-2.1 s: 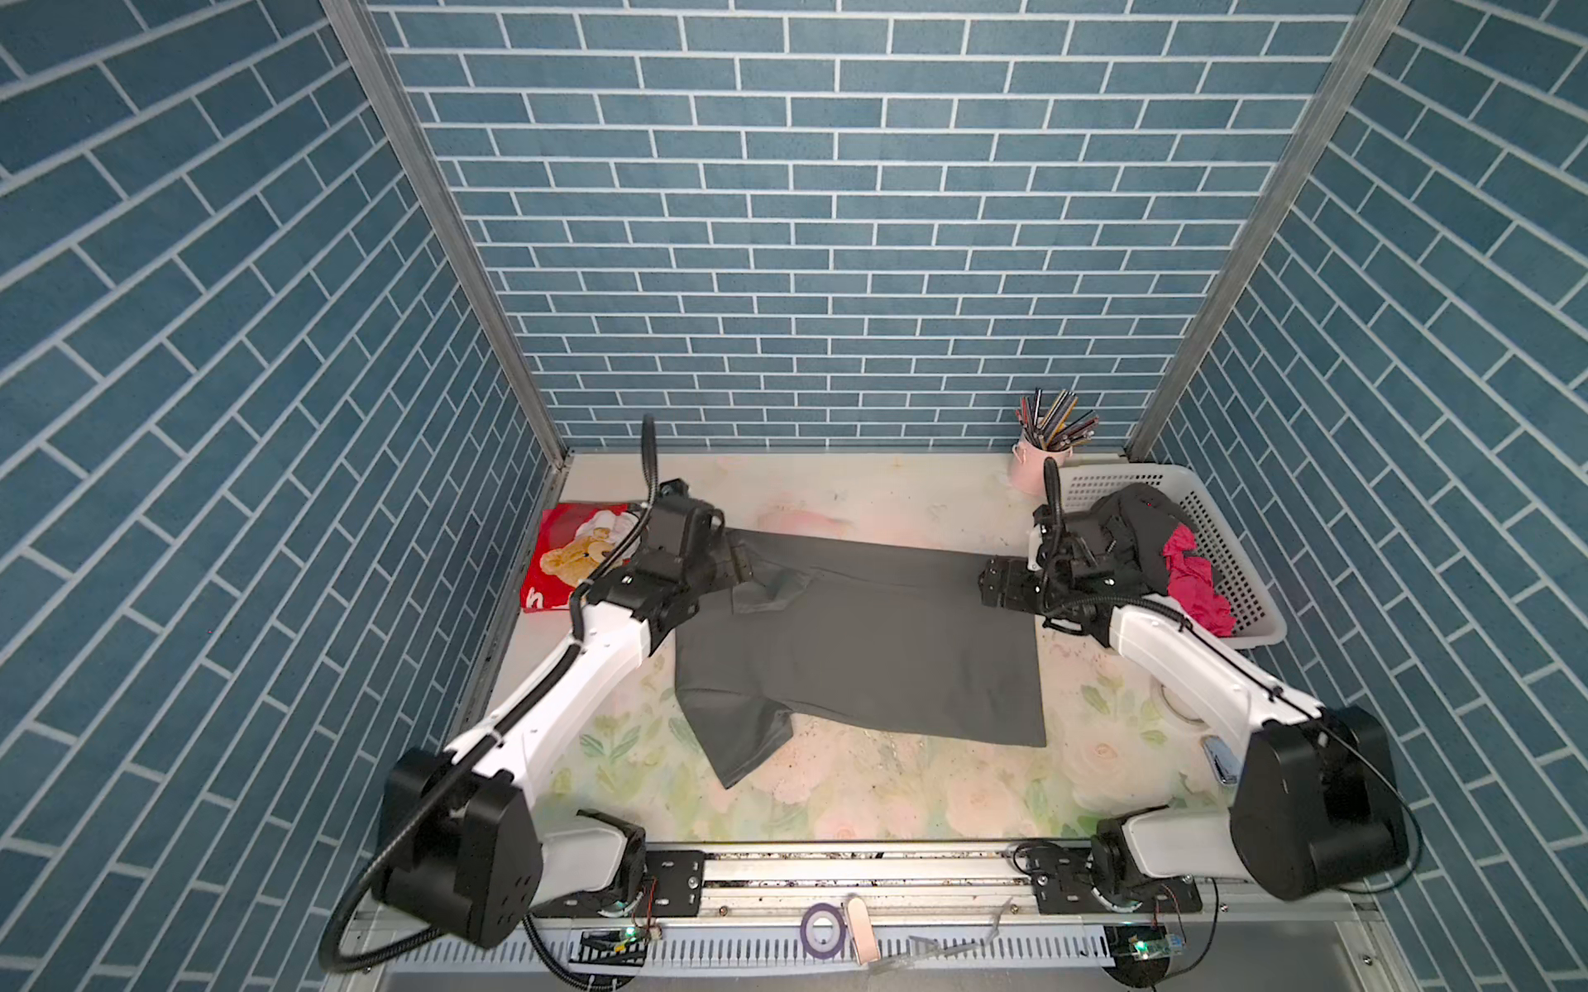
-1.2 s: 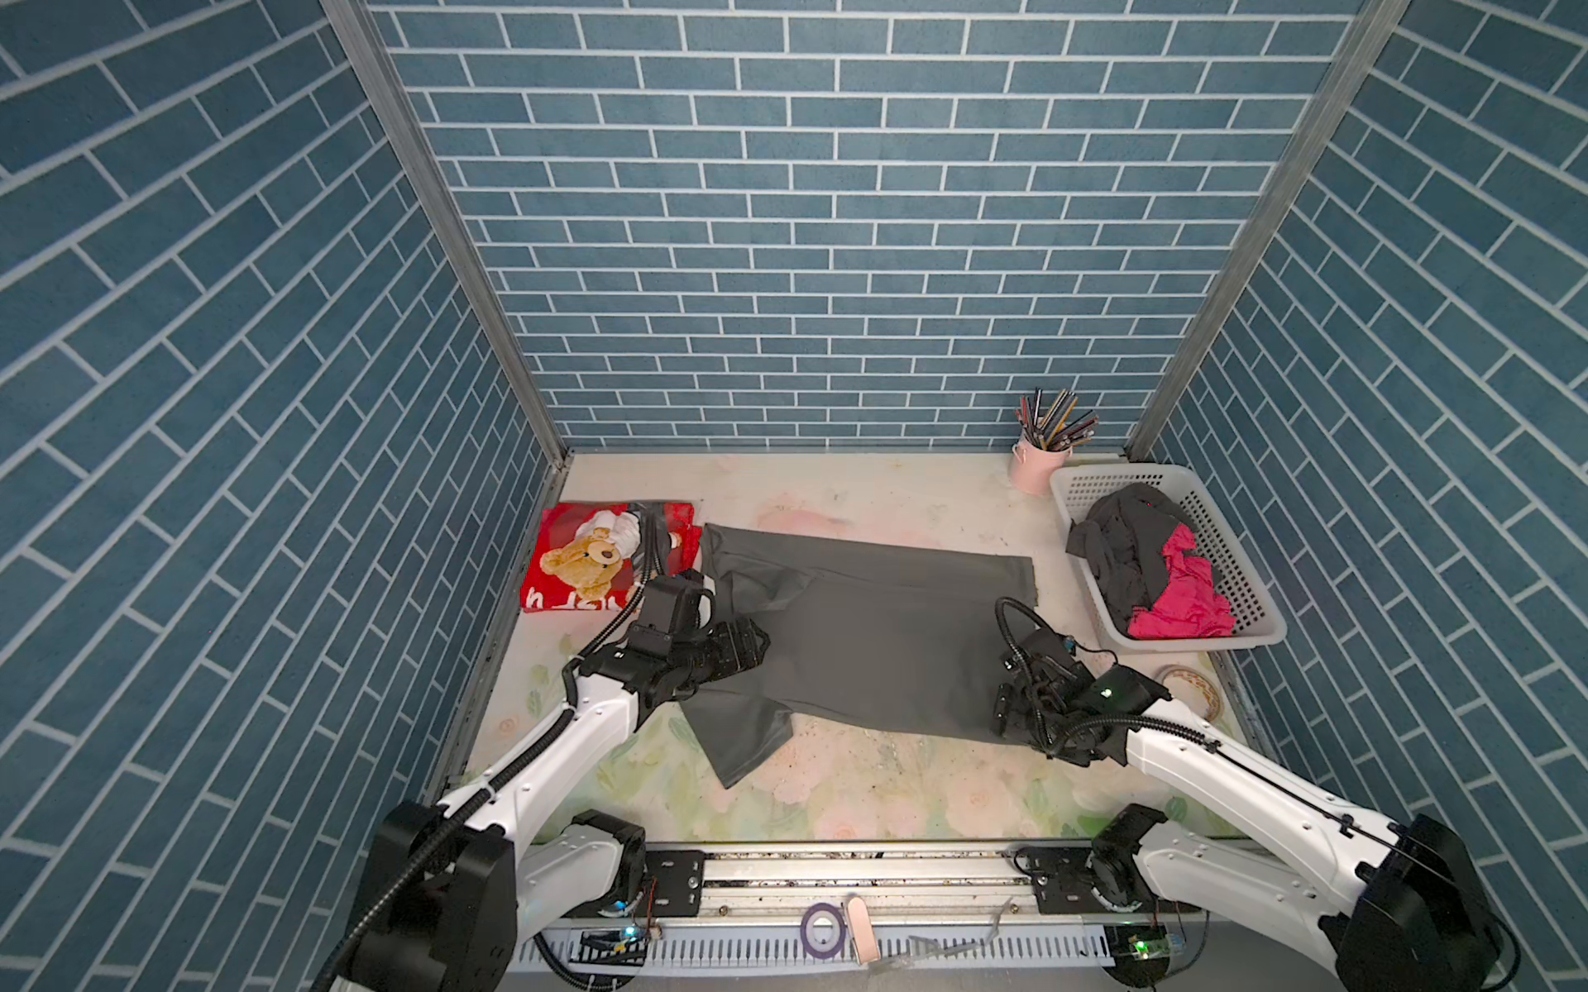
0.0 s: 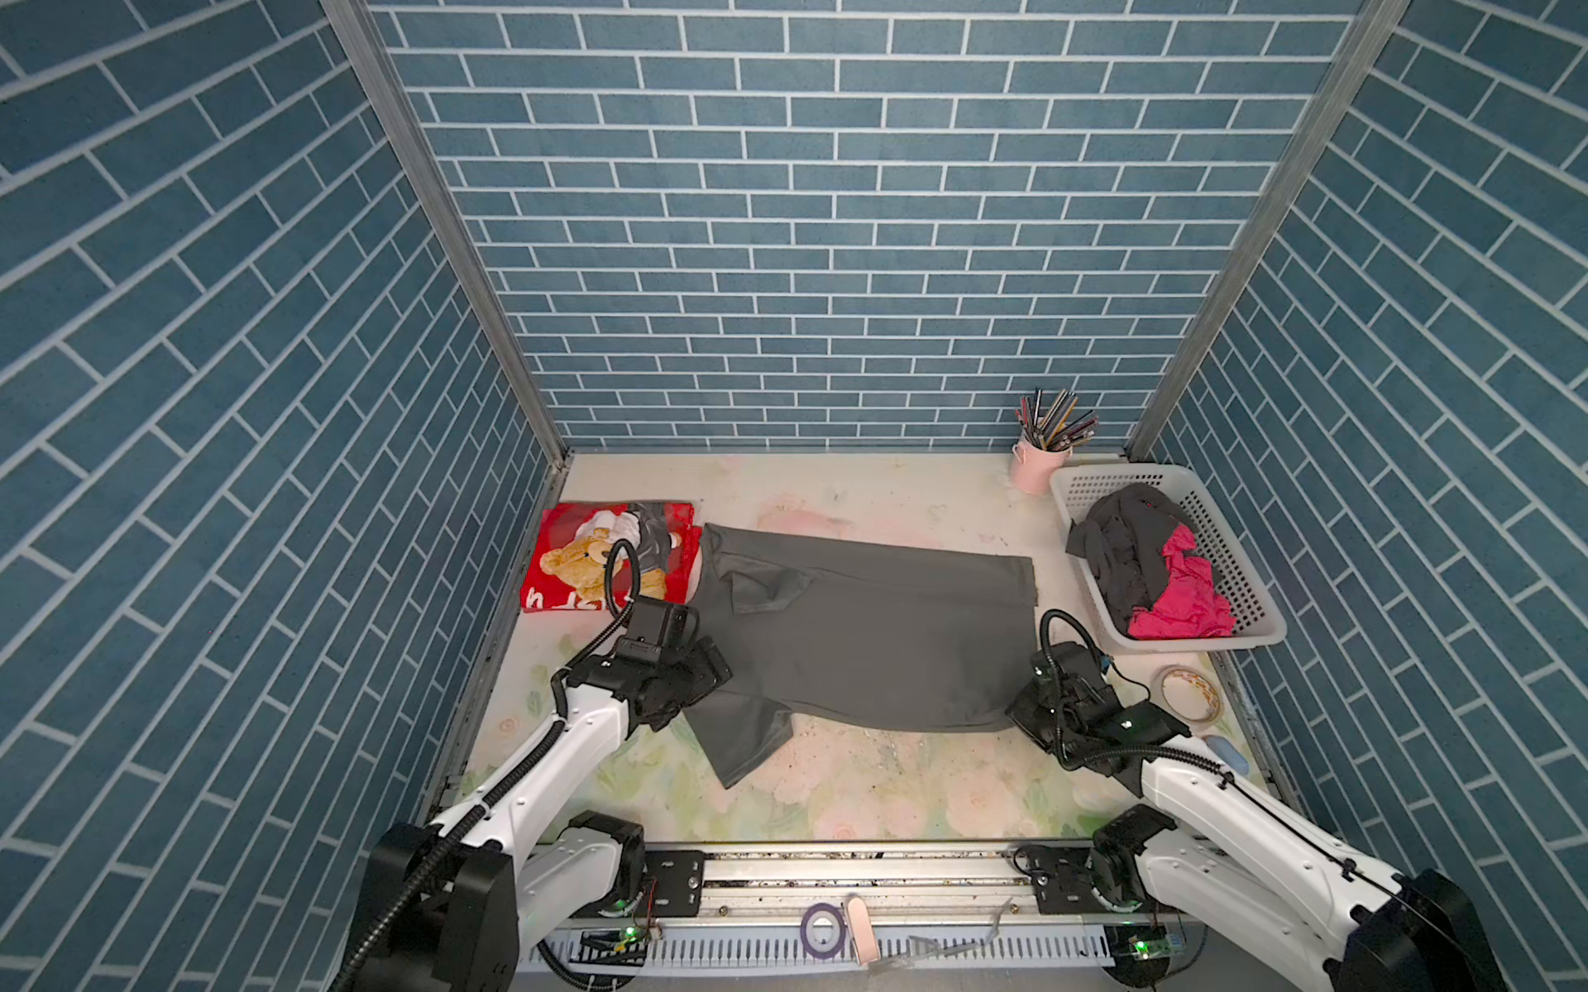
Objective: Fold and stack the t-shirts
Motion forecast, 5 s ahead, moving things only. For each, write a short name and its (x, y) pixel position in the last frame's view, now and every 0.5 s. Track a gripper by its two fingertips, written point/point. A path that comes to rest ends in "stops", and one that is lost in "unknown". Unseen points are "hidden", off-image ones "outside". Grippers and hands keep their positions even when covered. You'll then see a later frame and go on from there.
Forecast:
dark grey t-shirt: (849, 637) (846, 632) (846, 632) (848, 634) (853, 633) (861, 627) (865, 620) (864, 612) stops
robot's left gripper: (683, 699)/(726, 666) (692, 758)/(725, 733) (728, 746)/(730, 744) (735, 731)/(736, 730) (739, 692)/(740, 692) (725, 667)/(725, 667) (740, 616)/(740, 616) (742, 587)/(742, 586) (739, 579)/(740, 579) (744, 570)/(745, 570) (744, 563)/(752, 561)
robot's right gripper: (1021, 711)/(1021, 712) (1021, 685)/(1021, 686) (1021, 678)/(1021, 679) (1026, 684)/(1026, 684) (1024, 714)/(1024, 714) (1026, 724)/(1026, 724) (1024, 692)/(1024, 692) (1027, 655)/(1027, 655) (1022, 636)/(1024, 637) (1018, 622)/(1048, 636) (1010, 647)/(1057, 670)

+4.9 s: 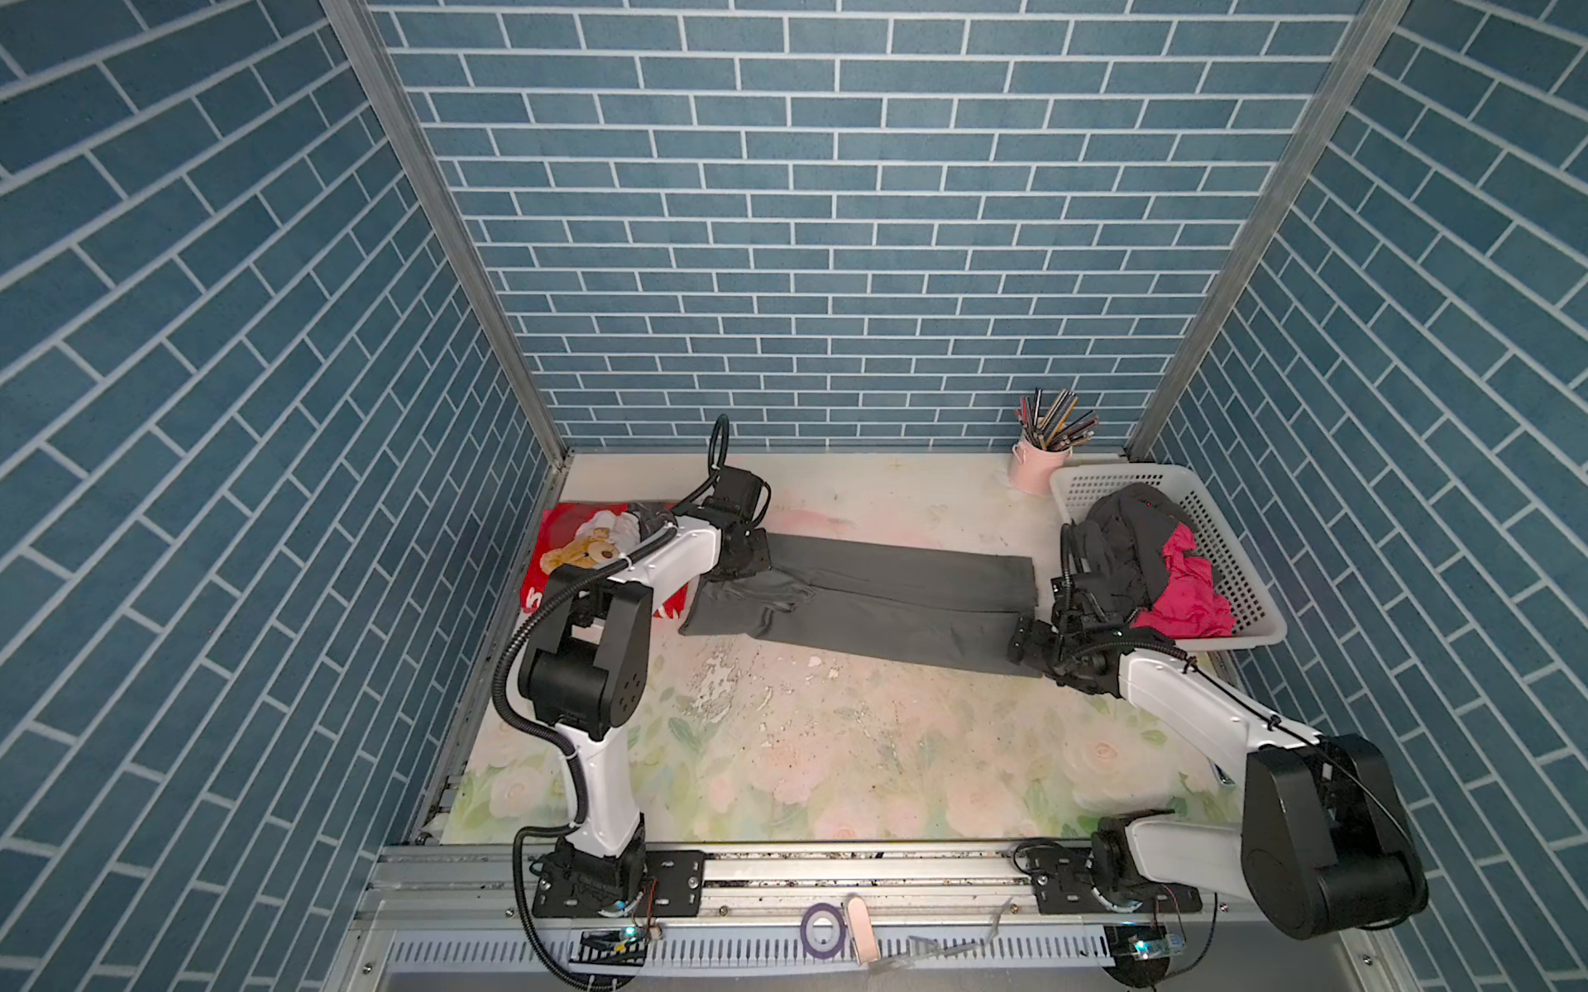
robot's left gripper: (746, 563)/(747, 562) (705, 563)/(755, 556) (672, 655)/(718, 633) (699, 629)/(710, 622) (697, 637)/(699, 636) (677, 635)/(718, 609) (714, 638)/(743, 606) (692, 649)/(719, 617) stops
robot's right gripper: (1012, 643)/(1058, 666) (1010, 656)/(1050, 678) (1028, 674)/(1029, 675) (1037, 673)/(1037, 673) (1054, 665)/(1055, 665) (1036, 637)/(1078, 662) (877, 623)/(924, 636) (784, 636)/(826, 652) (754, 626)/(792, 648) (774, 563)/(802, 596) (785, 530)/(813, 563)

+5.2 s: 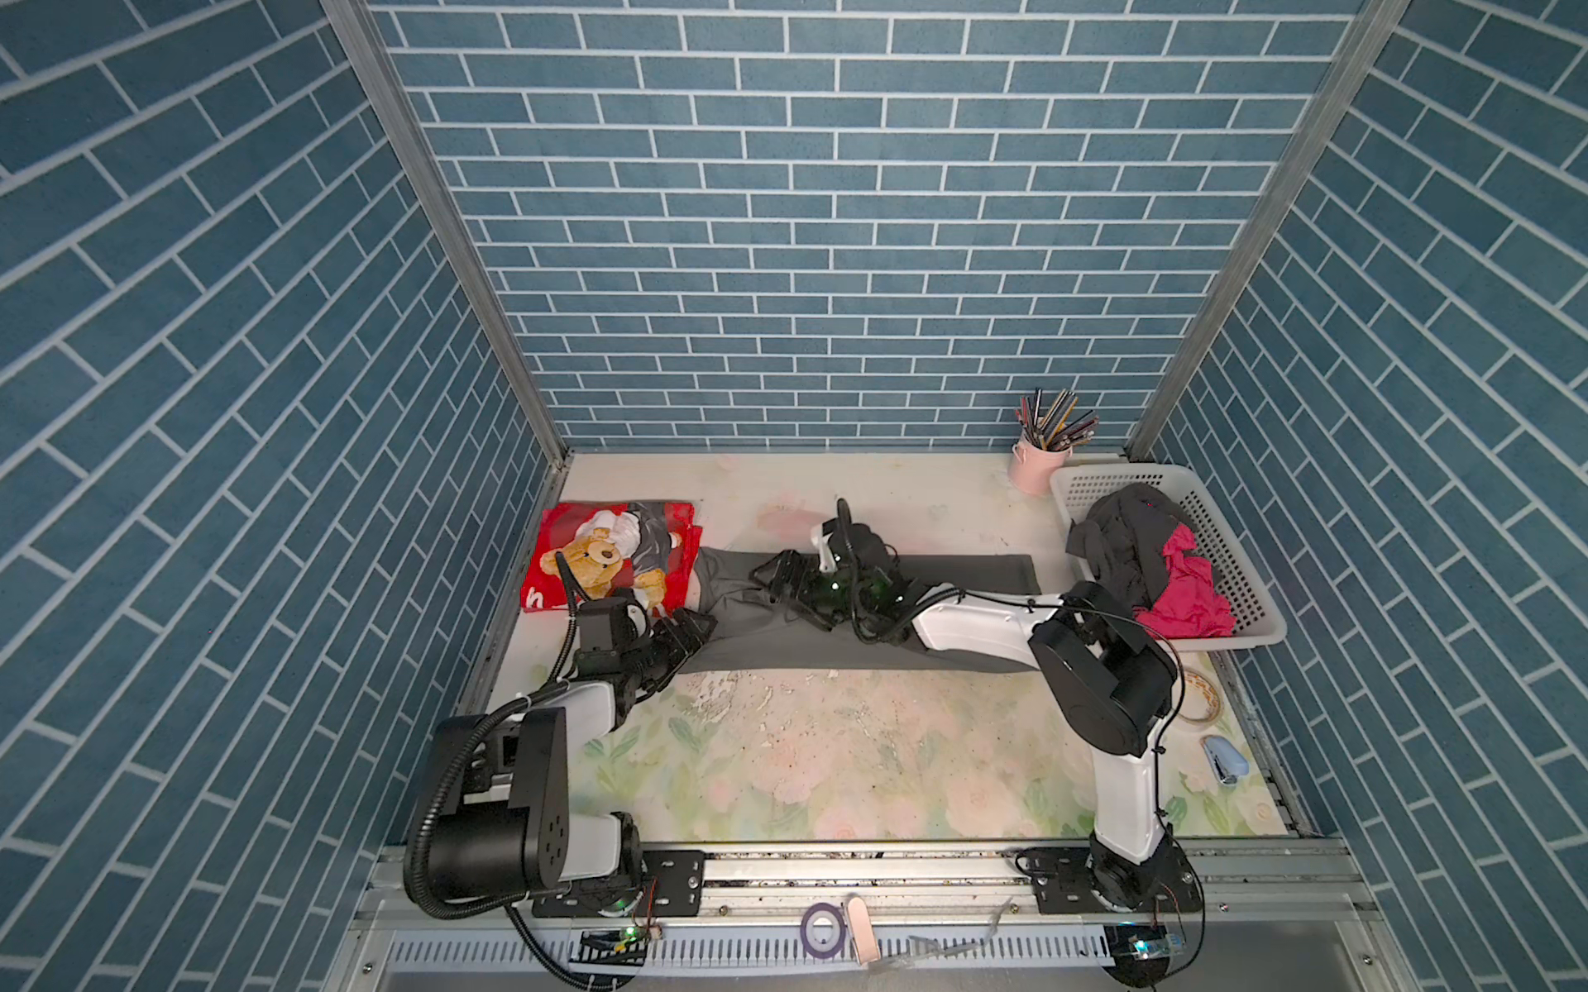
dark grey t-shirt: (868, 613) (868, 613) (868, 613) (868, 613) (868, 613) (874, 604) (885, 588) (913, 551) (913, 551) (913, 552) (901, 561)
robot's left gripper: (686, 652)/(713, 621) (686, 652)/(713, 622) (685, 653)/(713, 623) (673, 606)/(716, 582) (713, 649)/(757, 628) (714, 664)/(757, 642) (726, 649)/(768, 628) (805, 623)/(846, 604) (877, 602)/(911, 575) (906, 597)/(928, 577) (900, 605)/(901, 605)
robot's right gripper: (752, 574)/(784, 603) (737, 578)/(767, 605) (767, 523)/(795, 549) (856, 541)/(905, 537) (867, 561)/(904, 535) (852, 576)/(867, 557) (877, 536)/(877, 535) (917, 510)/(938, 514) (955, 491)/(998, 505) (1002, 531)/(1046, 551) (1014, 530)/(1058, 552)

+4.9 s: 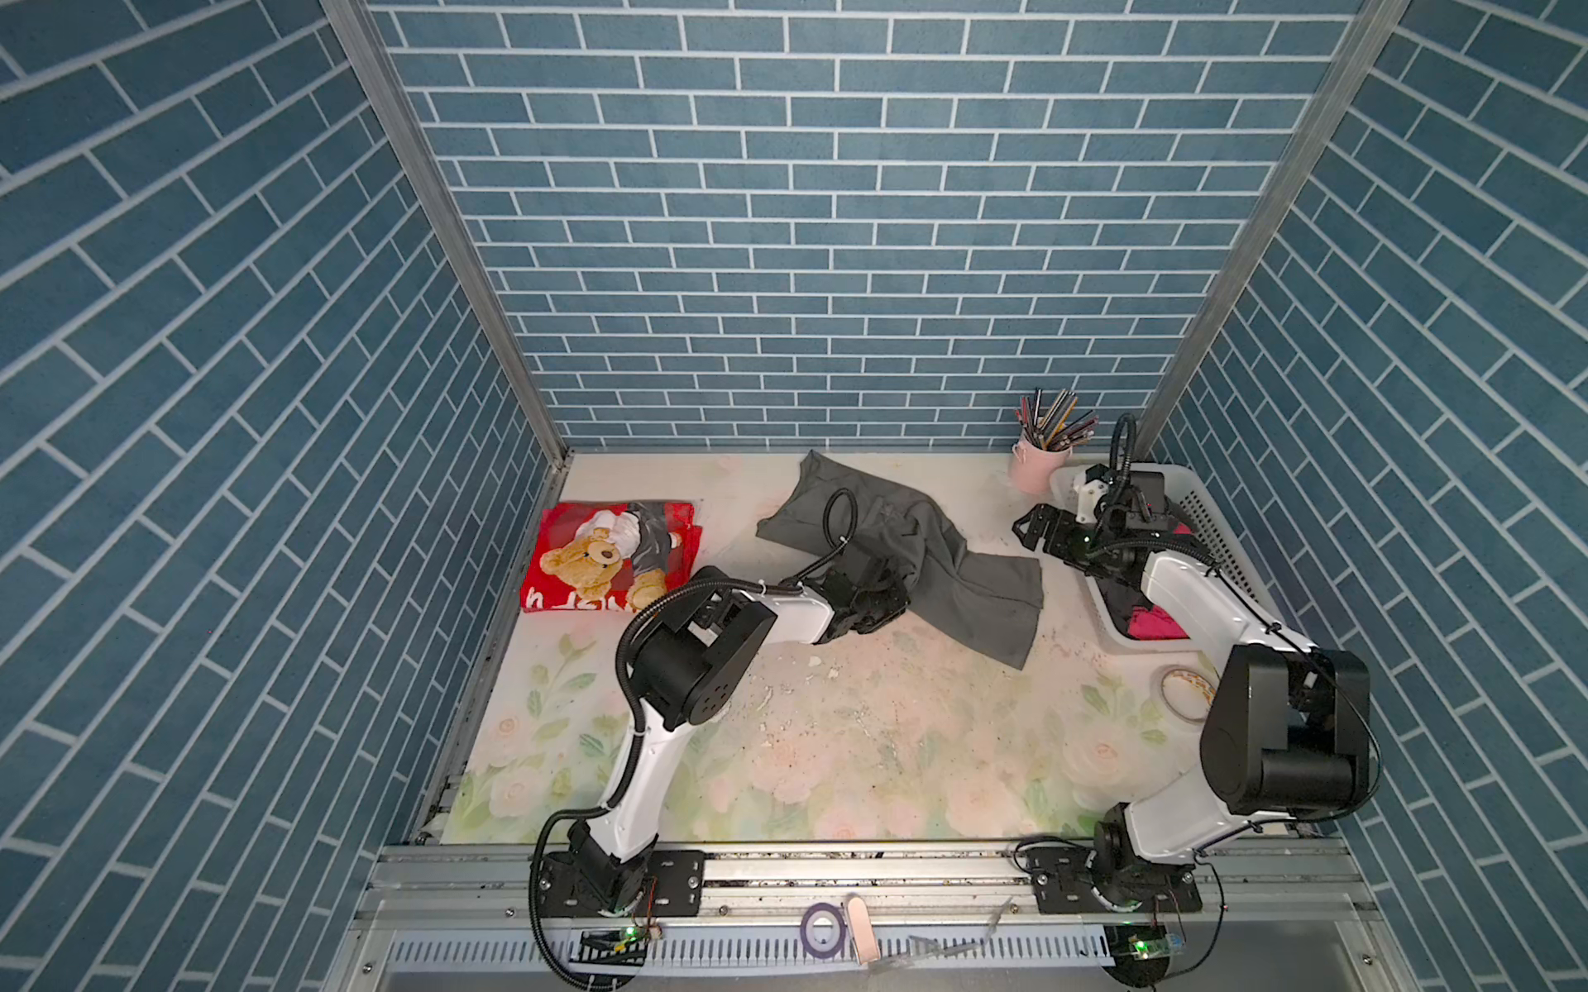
dark grey t-shirt: (911, 556) (873, 576) (850, 586) (844, 588) (844, 588) (858, 583) (881, 573) stops
robot's left gripper: (907, 599)/(907, 598) (839, 627)/(840, 627) (768, 624)/(797, 604) (760, 617)/(796, 599) (770, 635)/(808, 621) (781, 646)/(822, 635) (790, 631)/(837, 627) (761, 624)/(810, 620) (794, 671)/(838, 666) (804, 686)/(850, 684) (833, 684)/(838, 684)
robot's right gripper: (1016, 525)/(1060, 547) (978, 556)/(1024, 572) (906, 588)/(953, 591) (870, 528)/(899, 529) (871, 519)/(873, 519) (895, 510)/(896, 510) (936, 505)/(959, 510) (957, 592)/(1000, 600) (947, 655)/(972, 658) (945, 669)/(951, 670) (953, 668)/(954, 668)

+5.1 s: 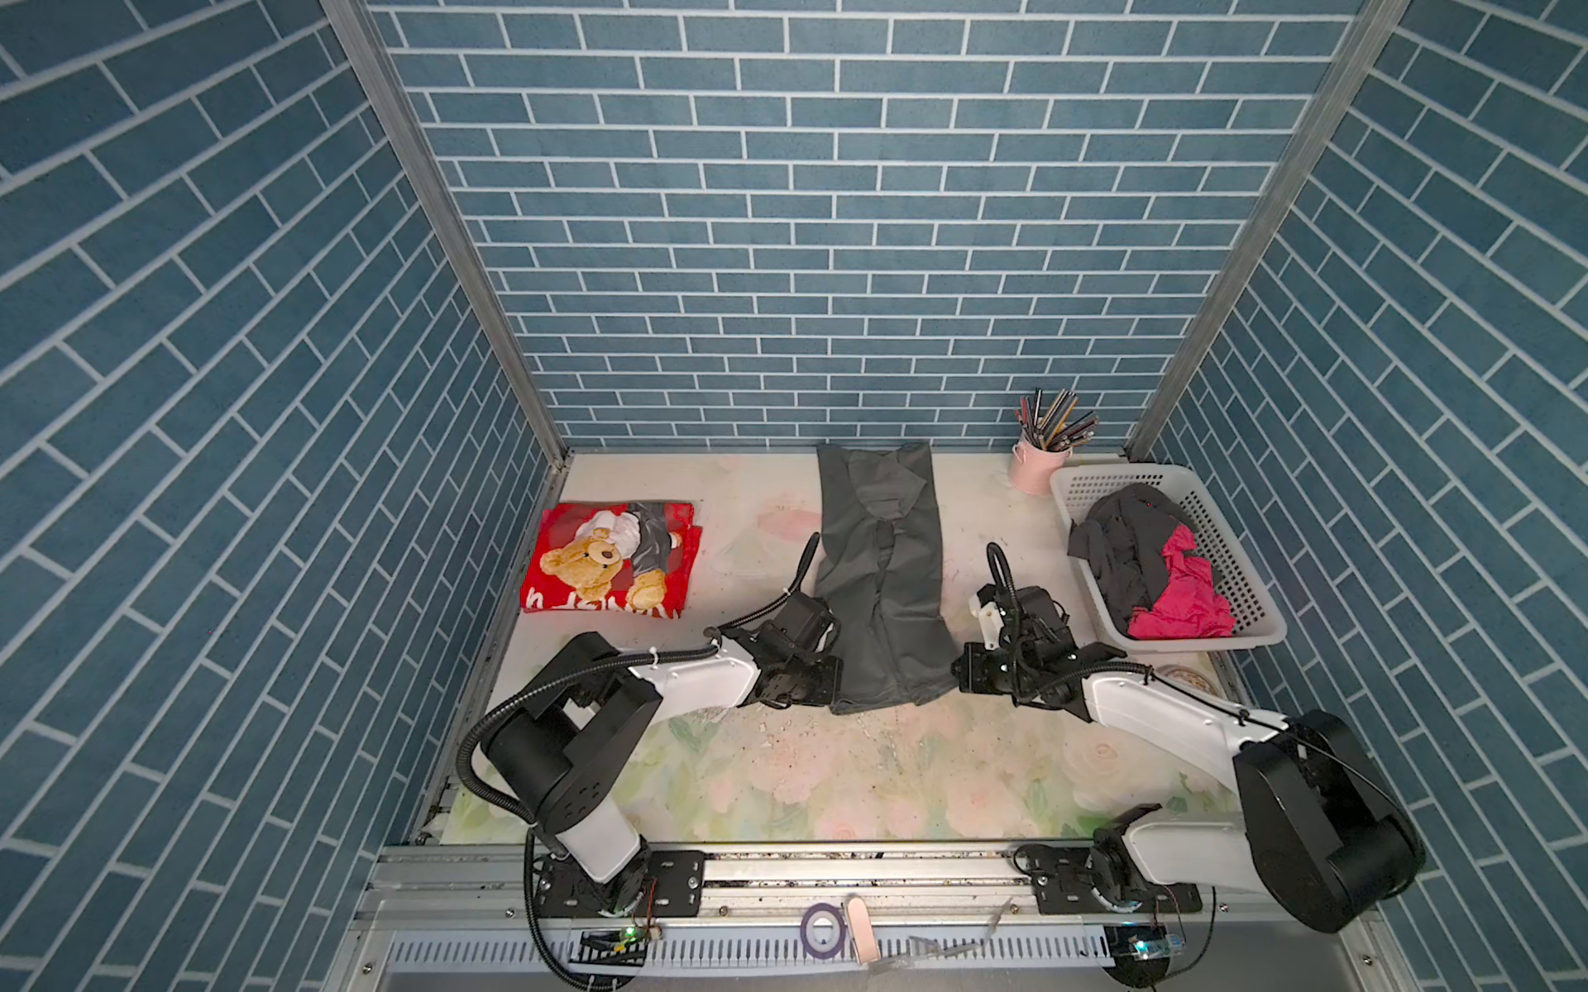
dark grey t-shirt: (881, 580) (883, 599) (882, 597) (881, 568) (881, 559) stops
robot's left gripper: (835, 689)/(836, 690) (829, 704)/(829, 704) (828, 683)/(828, 683) (833, 598)/(834, 598) (827, 572)/(827, 572) (831, 550)/(831, 550) (822, 551)/(823, 551) (824, 548)/(825, 548) (817, 553)/(841, 540) (827, 540)/(853, 520) (825, 612)/(842, 586)
robot's right gripper: (952, 670)/(952, 670) (952, 707)/(952, 707) (946, 692)/(946, 692) (945, 612)/(945, 612) (932, 575)/(933, 575) (938, 550)/(939, 550) (929, 550)/(929, 550) (928, 548)/(928, 548) (922, 548)/(931, 551) (909, 542)/(942, 555) (865, 573)/(895, 589)

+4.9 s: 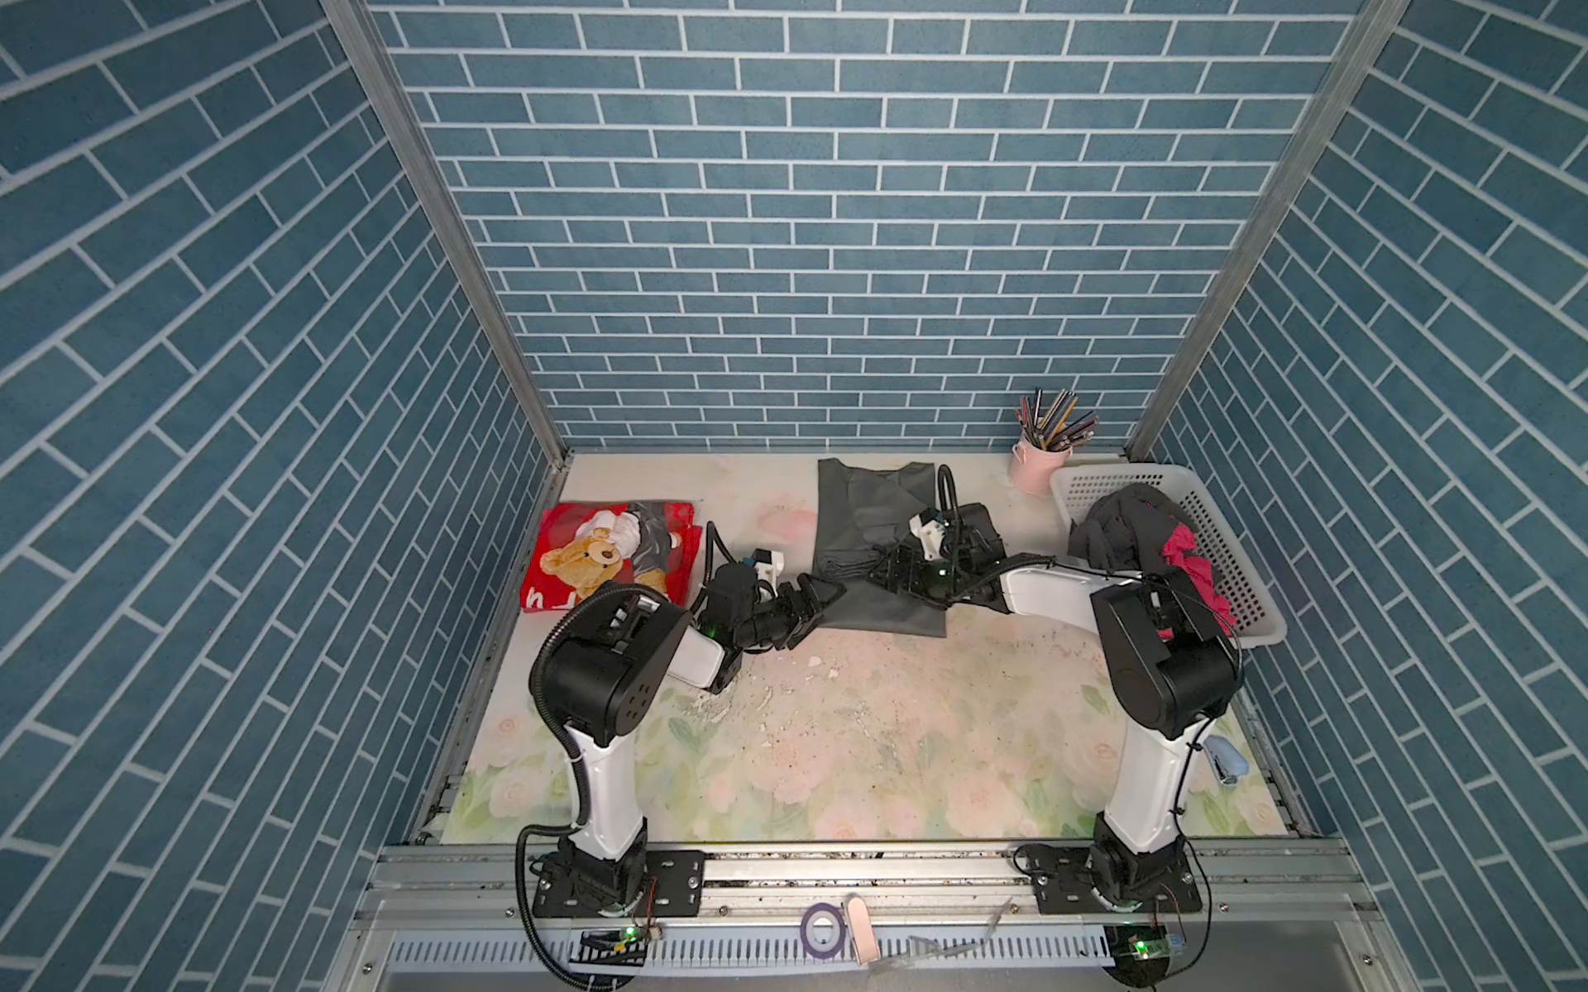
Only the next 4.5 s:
dark grey t-shirt: (876, 548) (876, 548) (876, 548) (876, 548) (876, 548) (876, 548) (876, 553) (870, 569) (860, 583) (859, 583)
robot's left gripper: (825, 614)/(843, 589) (822, 616)/(840, 590) (822, 616)/(840, 591) (814, 569)/(846, 552) (794, 613)/(830, 603) (797, 619)/(822, 615) (819, 621)/(820, 621) (817, 644)/(817, 644) (811, 665)/(811, 665) (809, 665)/(809, 665)
robot's right gripper: (869, 575)/(900, 590) (846, 544)/(872, 562) (871, 479)/(896, 500) (915, 578)/(956, 596) (928, 640)/(960, 653) (924, 627)/(942, 636) (933, 633)/(934, 633) (948, 645)/(951, 646) (939, 667)/(959, 676) (925, 659)/(936, 666)

